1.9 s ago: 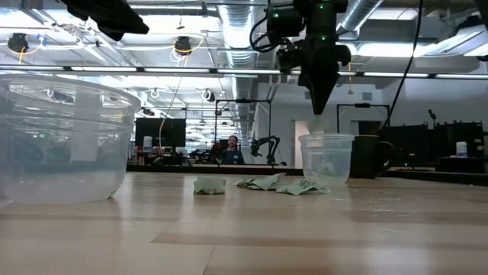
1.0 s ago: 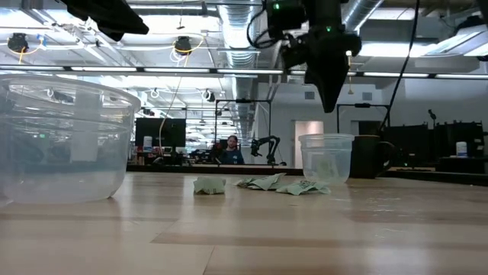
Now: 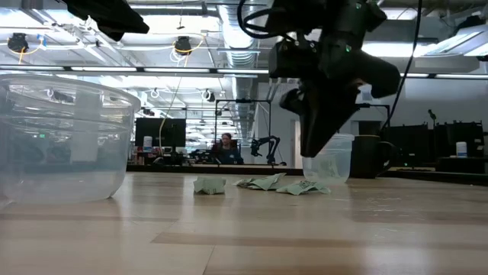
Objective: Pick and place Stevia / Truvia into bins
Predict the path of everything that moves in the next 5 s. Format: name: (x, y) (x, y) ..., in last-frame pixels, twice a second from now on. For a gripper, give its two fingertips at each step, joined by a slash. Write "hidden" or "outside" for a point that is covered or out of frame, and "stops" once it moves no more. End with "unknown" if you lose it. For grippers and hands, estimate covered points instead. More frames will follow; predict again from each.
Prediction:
green sweetener packet: (303, 187) (303, 187) (303, 187) (303, 187) (299, 185) (298, 181) (306, 169) (316, 153) (324, 131) (323, 136) (323, 160)
robot's right gripper: (309, 155)/(305, 155) (309, 165)/(304, 165) (311, 164)/(301, 164) (316, 176)/(306, 176) (317, 190)/(306, 190) (314, 190)/(309, 190) (309, 172)/(307, 173) (323, 156)/(322, 156) (327, 122)/(327, 122) (332, 124)/(331, 124) (332, 126)/(330, 124)

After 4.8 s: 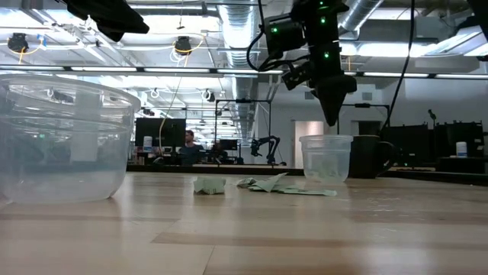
green sweetener packet: (323, 156) (324, 167) stops
robot's right gripper: (332, 125)/(331, 124) (330, 124)/(328, 121) (291, 87)/(291, 87) (298, 154)/(292, 150) (291, 164)/(283, 160) (292, 161)/(282, 157) (286, 162)/(276, 157) (308, 170)/(296, 165) (297, 166)/(286, 160) (291, 173)/(280, 167) (290, 174)/(279, 167)

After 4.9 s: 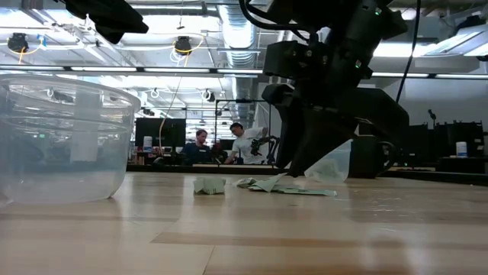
green sweetener packet: (269, 183) (269, 183) (269, 184) (269, 184) (271, 183) (273, 182) (279, 153) (304, 130) (319, 126) (327, 150) (331, 164)
green sweetener packet: (252, 183) (251, 183) (250, 183) (250, 183) (251, 183) (252, 183) (250, 173) (254, 179) (255, 183) stops
robot's right gripper: (290, 173)/(279, 167) (286, 173)/(275, 167) (282, 177)/(271, 171) (282, 189)/(272, 182) (280, 187)/(276, 185) (283, 179)/(283, 179) (291, 156)/(291, 156) (310, 117)/(310, 117) (328, 118)/(328, 118) (330, 123)/(328, 121) (323, 116)/(319, 110)

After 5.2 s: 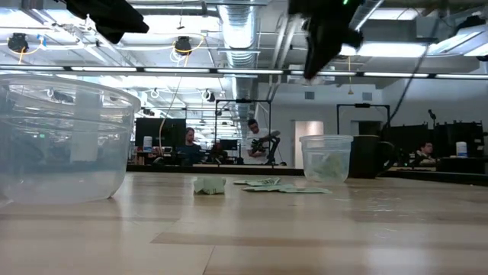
robot's left gripper: (149, 28)/(144, 21) (162, 33)/(157, 27) (190, 32)/(186, 27) (217, 55)/(208, 49) (213, 95)/(200, 88) (226, 99)/(214, 98) (215, 107)/(203, 110) (215, 85)/(197, 80) (223, 123)/(203, 119) (246, 114)/(227, 108) (250, 121)/(232, 117)
robot's right gripper: (308, 83)/(306, 80) (309, 42)/(308, 47) (309, 61)/(307, 64) (310, 63)/(309, 64) (313, 72)/(311, 73) (314, 74)/(312, 75) (314, 75)/(312, 76) (316, 79)/(314, 79) (317, 82)/(315, 82) (319, 86)/(316, 85) (343, 108)/(335, 106)

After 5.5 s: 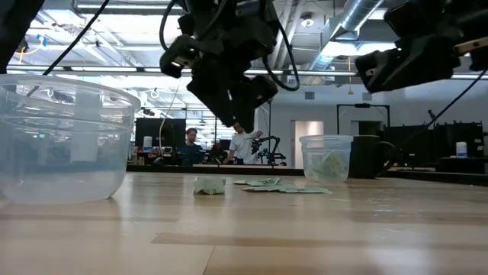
green sweetener packet: (210, 184) (210, 184) (210, 184) (210, 184) (210, 185) (208, 184) (207, 181) (220, 165) (192, 118) (145, 55) (97, 64)
robot's left gripper: (252, 131)/(234, 127) (236, 161)/(218, 158) (218, 169)/(197, 165) (218, 173)/(196, 170) (218, 187)/(196, 183) (219, 187)/(197, 184) (212, 186)/(207, 185) (221, 166)/(221, 166) (201, 126)/(200, 126) (148, 47)/(147, 46) (105, 67)/(104, 66)
robot's right gripper: (382, 88)/(369, 91) (401, 93)/(388, 95) (401, 93)/(389, 96) (401, 93)/(389, 96) (399, 91)/(387, 94) (399, 91)/(387, 93) (399, 90)/(387, 93) (399, 90)/(387, 93) (392, 93)/(381, 95) (392, 93)/(381, 95) (389, 87)/(378, 90)

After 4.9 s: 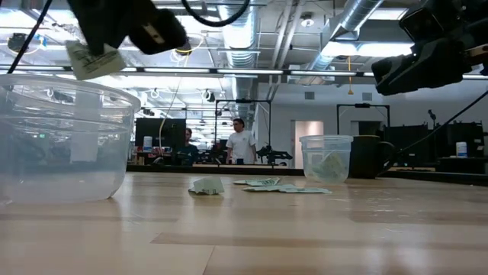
green sweetener packet: (95, 60) (92, 78) (76, 118) (56, 174) (52, 185) stops
robot's left gripper: (107, 63)/(106, 63) (98, 84)/(97, 83) (109, 86)/(107, 84) (131, 94)/(112, 83) (178, 85)/(162, 80) (213, 109)/(200, 105) (244, 128)/(238, 122) (239, 128)/(240, 121) (226, 156)/(230, 150) (217, 178)/(220, 175) (208, 191)/(210, 187)
robot's right gripper: (389, 87)/(378, 90) (381, 85)/(372, 87) (380, 82)/(371, 85) (380, 82)/(371, 85) (380, 82)/(371, 85) (380, 83)/(371, 85) (380, 84)/(371, 86) (384, 91)/(375, 93) stops

